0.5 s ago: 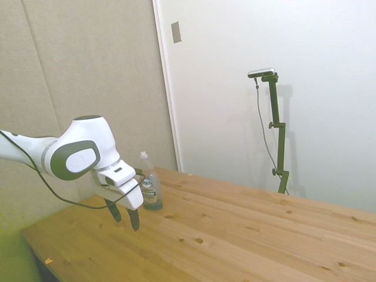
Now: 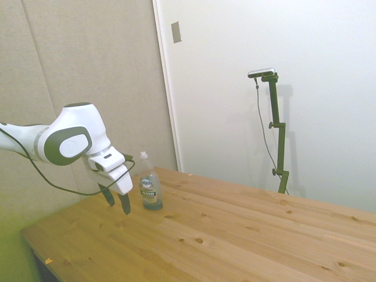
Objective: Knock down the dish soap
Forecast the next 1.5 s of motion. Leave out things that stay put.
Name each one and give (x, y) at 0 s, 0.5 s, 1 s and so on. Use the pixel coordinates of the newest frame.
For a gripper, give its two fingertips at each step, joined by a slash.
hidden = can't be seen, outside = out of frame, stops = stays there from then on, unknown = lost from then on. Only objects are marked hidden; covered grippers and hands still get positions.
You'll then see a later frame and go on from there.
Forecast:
robot gripper: (112, 205)/(128, 214) (117, 189)/(126, 194) (134, 188)/(138, 190) (143, 184)/(145, 185)

